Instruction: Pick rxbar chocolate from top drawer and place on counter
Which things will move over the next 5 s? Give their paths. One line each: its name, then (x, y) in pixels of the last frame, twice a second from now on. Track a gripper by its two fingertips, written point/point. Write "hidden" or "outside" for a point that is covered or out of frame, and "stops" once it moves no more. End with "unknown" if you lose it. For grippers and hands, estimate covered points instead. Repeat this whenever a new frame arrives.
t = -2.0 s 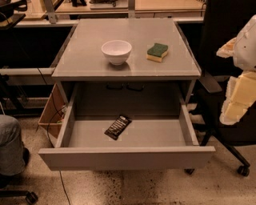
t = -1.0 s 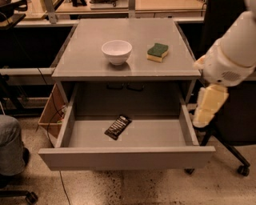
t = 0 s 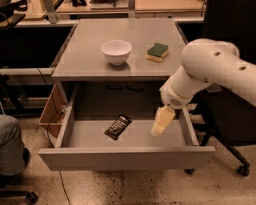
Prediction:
dark chocolate RXBAR: (118, 127) (118, 127) (118, 127) (118, 127) (118, 127) (118, 127) (118, 128) (119, 125) (119, 124) (135, 111) (150, 101)
robot gripper with yellow fingers: (155, 134)/(161, 90) (142, 136)/(152, 96) (136, 135)/(148, 98) (120, 133)/(134, 103) (109, 134)/(124, 108) (105, 140)/(120, 114) (104, 140)/(116, 123) (108, 133)/(115, 124) (110, 131)/(115, 123) (125, 117)/(130, 110) (140, 108)/(145, 100)

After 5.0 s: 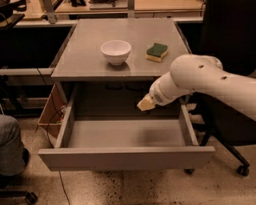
dark chocolate RXBAR: (150, 101) (167, 88) (180, 76) (173, 65) (165, 57) (158, 54) (155, 53) (155, 56) stops
robot gripper with yellow fingers: (140, 108)/(145, 100) (157, 95)/(163, 86) (170, 83)/(175, 74) (165, 71)/(170, 63) (157, 63)/(162, 56) (150, 60)/(155, 52) (147, 59)/(152, 52) (145, 64)/(156, 48) (146, 68)/(163, 44) (156, 67)/(175, 42) (175, 62)/(198, 36)

